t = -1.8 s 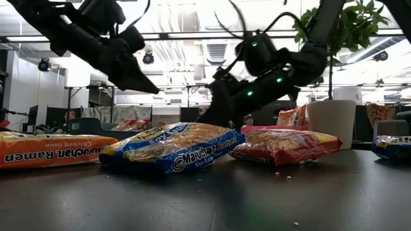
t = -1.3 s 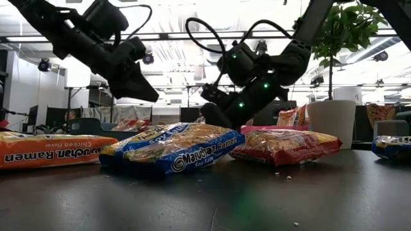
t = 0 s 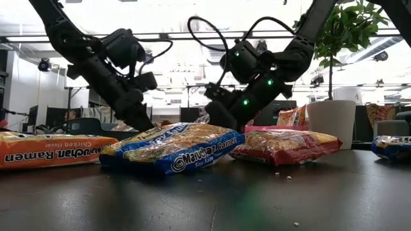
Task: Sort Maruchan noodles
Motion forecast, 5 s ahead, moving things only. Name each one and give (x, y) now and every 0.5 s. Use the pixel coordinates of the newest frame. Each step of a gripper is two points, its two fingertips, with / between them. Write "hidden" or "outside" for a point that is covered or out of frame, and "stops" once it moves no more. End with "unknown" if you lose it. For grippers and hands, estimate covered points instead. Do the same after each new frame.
red ramen packet: hidden (157, 103) (121, 84) (112, 104) (118, 118) (121, 118) (114, 119) (95, 128) stops
left gripper: (157, 133)/(154, 135) (150, 85)/(146, 89) (118, 69)/(115, 71) (112, 90)/(107, 91) (120, 107)/(115, 108) (132, 106)/(127, 106) (136, 95)/(133, 96) (126, 89)/(124, 89) (125, 90)/(123, 91) (142, 78)/(140, 80) (153, 57)/(150, 60)
right gripper: (211, 136)/(214, 138) (202, 105)/(204, 108) (204, 87)/(207, 90) (206, 91)/(209, 95) (208, 94)/(210, 97) (209, 97)/(212, 100) (211, 99)/(214, 102) (213, 102)/(216, 105) (212, 99)/(214, 103) (204, 86)/(208, 90) (194, 45)/(197, 51)

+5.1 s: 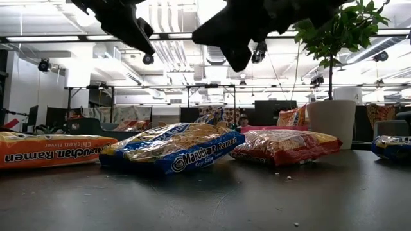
left gripper: (155, 52)/(152, 55) (159, 50)/(156, 53) (164, 48)/(160, 52) (161, 65)/(158, 69) (157, 87)/(153, 91) (153, 108)/(150, 112) (153, 124)/(149, 127) (153, 140)/(149, 143) (151, 142)/(147, 146) stops
right gripper: (191, 35)/(195, 42) (177, 80)/(181, 85) (163, 124)/(168, 128) (173, 130)/(178, 133) (189, 126)/(193, 128) (202, 122)/(206, 125) (201, 119)/(207, 123) (200, 117)/(207, 121) (196, 113)/(206, 120) (195, 112)/(205, 124) (192, 114)/(204, 130)

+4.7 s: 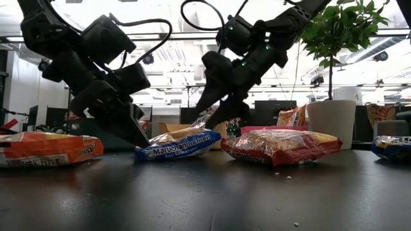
right gripper: (196, 112)/(205, 128) (190, 115)/(202, 132) (184, 119)/(199, 136) (188, 119)/(202, 141) (189, 115)/(204, 137) (188, 113)/(203, 137) (175, 113)/(191, 135) (172, 117)/(189, 137) (169, 124)/(183, 139) stops

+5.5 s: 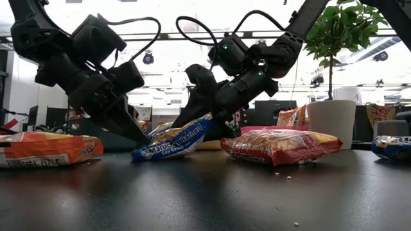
left gripper: (150, 142)/(146, 146) (149, 93)/(146, 96) (145, 18)/(144, 22) (146, 6)/(144, 10) (144, 65)/(141, 69) (145, 125)/(141, 128) (144, 147)/(139, 150) (145, 148)/(140, 152) stops
right gripper: (171, 127)/(181, 138) (171, 128)/(181, 138) (171, 127)/(180, 135) (180, 86)/(184, 97) (194, 108)/(200, 120) (191, 112)/(202, 130) (181, 120)/(196, 137) (169, 122)/(187, 141) (166, 122)/(186, 142) stops

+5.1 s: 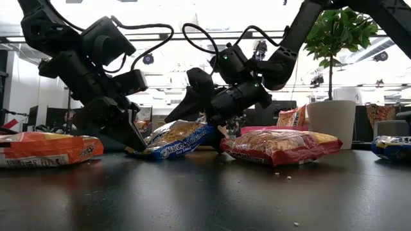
blue soy sauce ramen packet: (172, 140) (172, 138) (172, 132) (170, 105) (185, 91) (192, 97) (194, 113) (193, 120) (189, 124) (186, 125) (185, 126)
left gripper: (147, 148)/(143, 152) (148, 148)/(143, 152) (145, 121)/(141, 125) (147, 52)/(145, 55) (141, 35)/(139, 38) (138, 29)/(136, 32) stops
right gripper: (164, 121)/(186, 142) (165, 126)/(182, 138) (166, 120)/(179, 130) (165, 91)/(175, 101) (179, 83)/(188, 89) (186, 91)/(194, 95) (187, 106)/(196, 110) (187, 112)/(197, 116) (185, 114)/(196, 118) (184, 109)/(195, 114) (187, 81)/(196, 88)

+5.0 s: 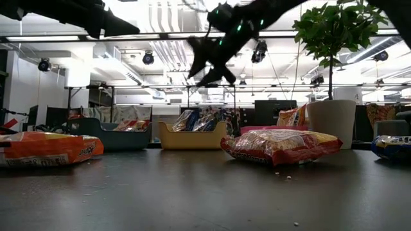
red ramen packet: (281, 147) (281, 147) (268, 147) (218, 146) (192, 146) (193, 146) (197, 146) (201, 143) (201, 142) (202, 142) (204, 142)
left gripper: (141, 30)/(139, 33) (145, 25)/(143, 29) (150, 17)/(148, 21) (152, 15)/(150, 18) (153, 37)/(150, 41) (163, 70)/(160, 76) (176, 92)/(170, 102) (188, 106)/(178, 119) (193, 121)/(173, 137) (203, 124)/(179, 147) (201, 131)/(187, 144)
right gripper: (187, 78)/(196, 86) (215, 76)/(223, 83) (245, 93)/(248, 94) (219, 99)/(223, 102) (199, 110)/(203, 114) (215, 129)/(219, 133) (227, 139)/(231, 143) (232, 145)/(237, 149) (233, 146)/(238, 150) (234, 146)/(238, 150) (230, 140)/(235, 144)

